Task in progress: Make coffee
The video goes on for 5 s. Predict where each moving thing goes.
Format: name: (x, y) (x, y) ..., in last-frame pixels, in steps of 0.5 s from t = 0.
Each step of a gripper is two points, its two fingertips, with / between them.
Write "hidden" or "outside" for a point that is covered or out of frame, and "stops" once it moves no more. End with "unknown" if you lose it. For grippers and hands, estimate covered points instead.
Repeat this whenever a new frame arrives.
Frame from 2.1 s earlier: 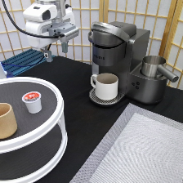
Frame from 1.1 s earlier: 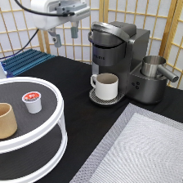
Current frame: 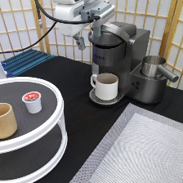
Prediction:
coffee maker lid with silver handle: (111, 33) (111, 29) (112, 26) (112, 24) (113, 21) (114, 20) stops

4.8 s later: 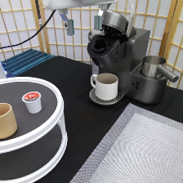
gripper: outside outside outside outside outside outside outside/(21, 1) (25, 2)/(23, 8) (25, 9)/(23, 15) (26, 14)/(25, 19) (25, 15)/(24, 19)

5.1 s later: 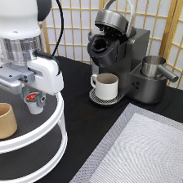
white coffee pod with red top: (34, 103) (35, 97) (51, 69) (71, 50) (82, 33) (88, 25) (95, 29) (96, 34) (97, 39) (97, 45) (99, 45)
gripper: (25, 16)/(24, 18) (23, 11)/(23, 11) outside outside outside outside outside outside outside outside (110, 0)/(110, 1)

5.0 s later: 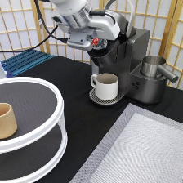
white coffee pod with red top: (99, 45) (101, 45) (101, 45) (100, 44) (100, 44) (101, 44) (101, 44) (103, 44) (106, 43) hidden hidden
coffee maker lid with silver handle: (114, 19) (114, 19) (114, 20) (114, 20) (114, 20) (114, 20) (114, 20) (112, 23) (111, 28) (111, 31) (111, 31)
gripper: (110, 0)/(110, 1) (112, 1)/(112, 1) (113, 1)/(114, 6) outside/(104, 2) outside outside outside outside outside outside outside

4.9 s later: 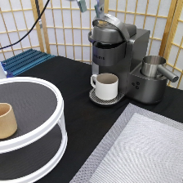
coffee maker lid with silver handle: (111, 31) (111, 31) (111, 31) (111, 34) (111, 35) stops
gripper: outside outside outside outside (110, 4)/(110, 10) (99, 15)/(99, 22) outside/(97, 4) outside outside outside outside

